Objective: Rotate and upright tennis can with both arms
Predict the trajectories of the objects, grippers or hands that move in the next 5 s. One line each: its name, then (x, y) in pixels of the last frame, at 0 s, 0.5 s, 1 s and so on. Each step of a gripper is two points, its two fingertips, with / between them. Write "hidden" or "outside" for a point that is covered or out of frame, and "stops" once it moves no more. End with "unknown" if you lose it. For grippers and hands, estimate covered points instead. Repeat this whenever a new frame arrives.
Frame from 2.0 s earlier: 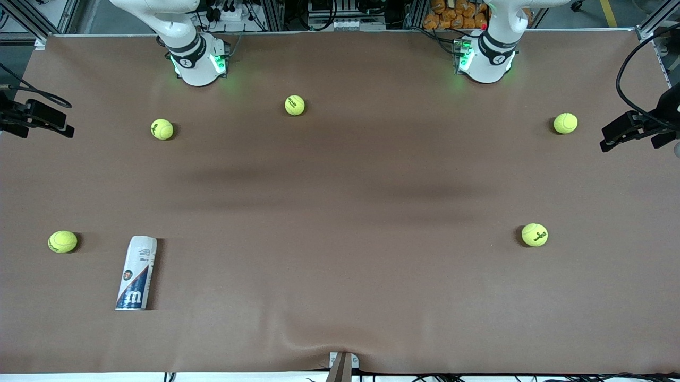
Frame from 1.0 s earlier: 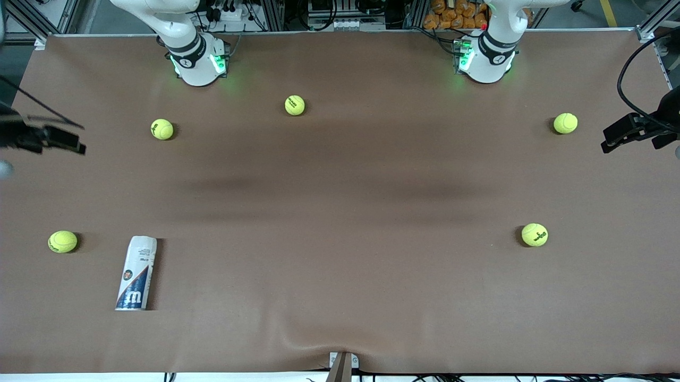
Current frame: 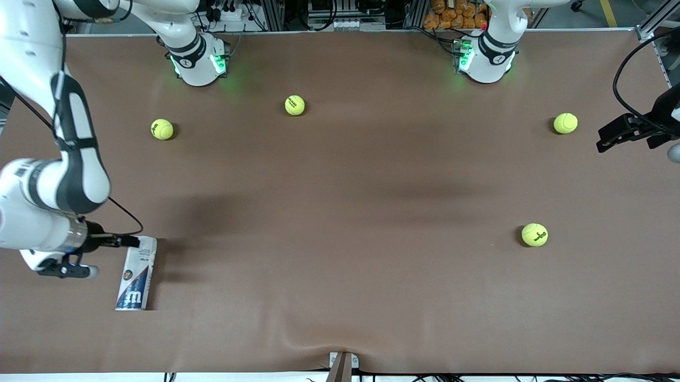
white and blue tennis can: (136, 274) (136, 274) (137, 274) (135, 278) (159, 291) (219, 273) (289, 246) (345, 217) (354, 209) stops
robot's left gripper: (600, 149)/(646, 145) (600, 149)/(647, 145) (600, 149)/(647, 145) (598, 149)/(645, 145) (599, 149)/(645, 145) (597, 149)/(642, 145) (598, 149)/(642, 145) (597, 149)/(642, 146) (589, 153)/(631, 150) (583, 154)/(623, 152) (574, 171)/(596, 170)
robot's right gripper: (106, 243)/(136, 245) (120, 272)/(149, 270) (124, 275)/(153, 273) (128, 280)/(145, 278) (143, 295)/(160, 287) (218, 293)/(232, 280) (294, 264)/(301, 249) (349, 224)/(352, 208) (355, 216)/(356, 198) (357, 219)/(359, 193) (353, 201)/(356, 172)

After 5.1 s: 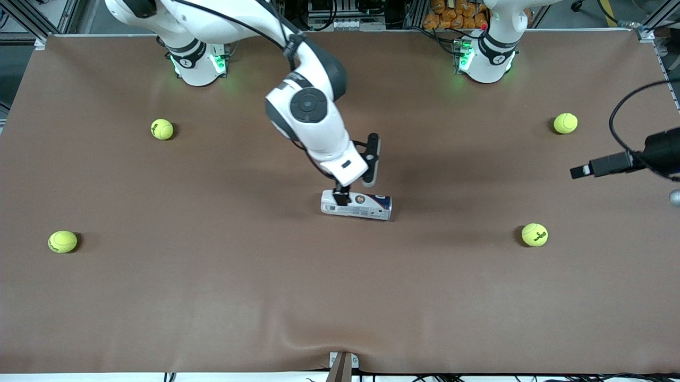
white and blue tennis can: (357, 205) (357, 198) (357, 199) (357, 199) (357, 199) (357, 199) (357, 199) (357, 199) (356, 196) (355, 190) (353, 186)
robot's left gripper: (571, 175)/(591, 173) (534, 194)/(545, 194) (497, 196)/(508, 196) (470, 198)/(478, 201) (445, 203)/(451, 208) (431, 202)/(434, 207) (402, 204)/(407, 209) (386, 205)/(390, 208) (377, 203)/(380, 205) (375, 201)/(375, 201) (365, 190)/(366, 189)
robot's right gripper: (347, 201)/(352, 171) (271, 233)/(290, 203) (174, 238)/(206, 215) (44, 201)/(87, 189) outside/(45, 153) outside/(41, 139) outside/(41, 139) (11, 129)/(51, 136) stops

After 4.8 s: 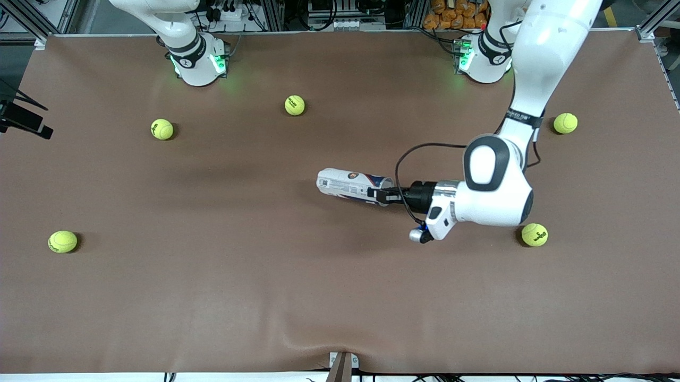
robot's left gripper: (367, 192)/(368, 192) (350, 183)/(351, 182) (343, 176)/(344, 176) (333, 174)/(334, 173) (336, 176)/(338, 175) (336, 177)/(340, 176) (332, 180)/(342, 176) (330, 179)/(355, 170) (349, 182)/(382, 169) (407, 200)/(445, 189) (486, 215)/(529, 210)

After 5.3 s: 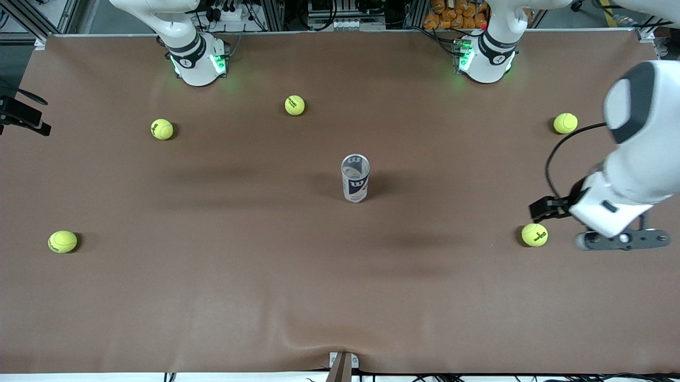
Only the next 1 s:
robot's left gripper: (535, 219)/(578, 217) (574, 185)/(620, 185) (595, 142)/(646, 140)

